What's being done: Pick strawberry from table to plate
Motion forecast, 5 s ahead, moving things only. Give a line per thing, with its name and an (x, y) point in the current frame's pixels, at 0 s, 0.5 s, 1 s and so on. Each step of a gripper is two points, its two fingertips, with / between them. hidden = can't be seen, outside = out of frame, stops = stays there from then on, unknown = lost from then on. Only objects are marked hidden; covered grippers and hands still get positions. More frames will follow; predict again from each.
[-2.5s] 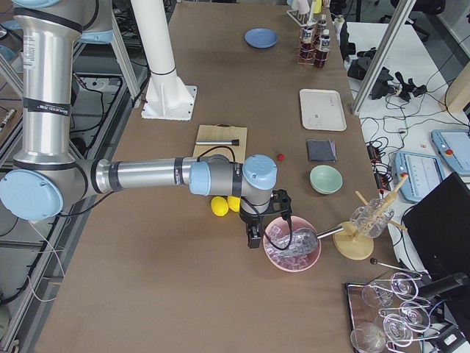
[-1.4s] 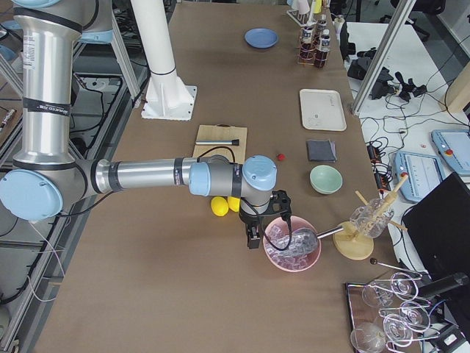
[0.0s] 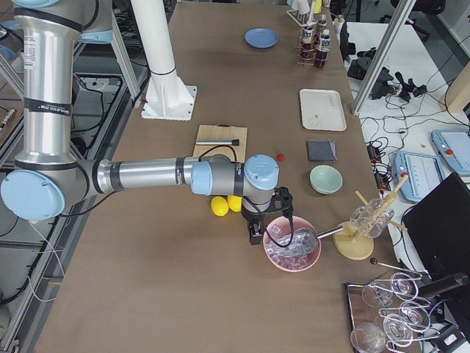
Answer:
robot's left gripper: outside outside outside outside outside/(275, 0) (275, 4)/(273, 8) (271, 12)/(269, 17) (267, 20)/(265, 24) (265, 25)/(262, 29) (264, 29)/(261, 32) (262, 32)/(262, 33)
robot's right gripper: (249, 215)/(253, 240) (260, 202)/(267, 226) (265, 199)/(272, 223) (265, 198)/(273, 222) (273, 186)/(283, 209) (277, 170)/(284, 190) (276, 155)/(281, 173) (273, 151)/(278, 168) (270, 150)/(275, 166) (270, 147)/(274, 163) (270, 146)/(275, 161)

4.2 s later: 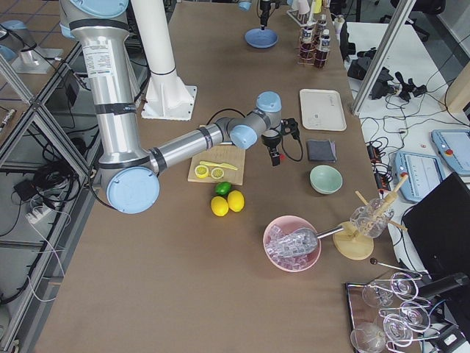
blue plate: (261, 37) (259, 39) (259, 44) (262, 57) (265, 69) (260, 87) (256, 100) (260, 101) (264, 101) (267, 101) (268, 101)
robot's left gripper: (265, 26)/(262, 30) (263, 31)/(262, 33) (263, 32)/(263, 32) (265, 34)/(265, 34) (265, 54)/(265, 54) (257, 80)/(258, 80) (251, 91)/(251, 92) (260, 89)/(260, 89) (264, 87)/(264, 90) (264, 82)/(265, 88) (264, 82)/(265, 87)
robot's right gripper: (270, 149)/(275, 165) (270, 147)/(275, 162) (270, 146)/(275, 161) (271, 146)/(275, 161) (281, 144)/(284, 158) (286, 147)/(288, 161) (283, 147)/(285, 161) (281, 145)/(283, 159) (280, 145)/(281, 159) (278, 150)/(279, 161) (281, 152)/(281, 161)

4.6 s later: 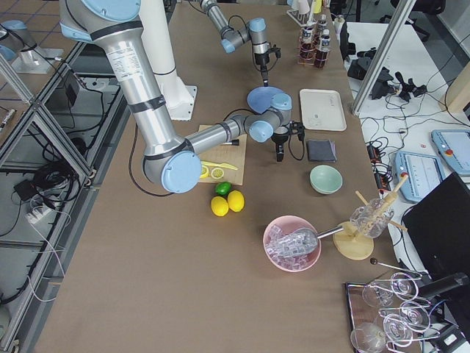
robot's left gripper: (264, 82)/(265, 88) (264, 82)/(265, 87) (270, 74)/(271, 79) (283, 43)/(282, 48) (287, 5)/(284, 12) outside outside stops
robot's right gripper: (278, 150)/(279, 161) (281, 152)/(282, 161) (280, 156)/(281, 161) (283, 143)/(283, 148) (279, 116)/(279, 121) (271, 99)/(270, 103) (271, 97)/(270, 101) (268, 98)/(267, 102) (266, 99)/(266, 103) (267, 97)/(266, 104) (275, 87)/(274, 99)

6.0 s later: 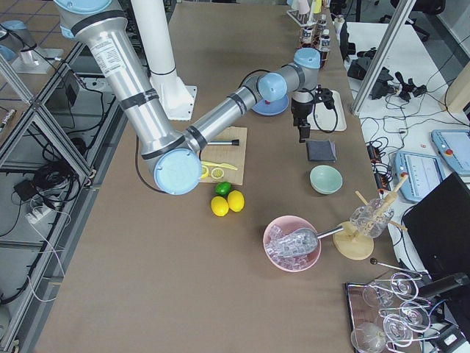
robot's right gripper: (296, 127)/(301, 142) (283, 180)/(293, 199) (251, 230)/(258, 255) (246, 242)/(252, 268) (246, 239)/(252, 265) (246, 234)/(252, 260) (244, 235)/(250, 261) (243, 235)/(248, 261) (242, 235)/(247, 262) stops

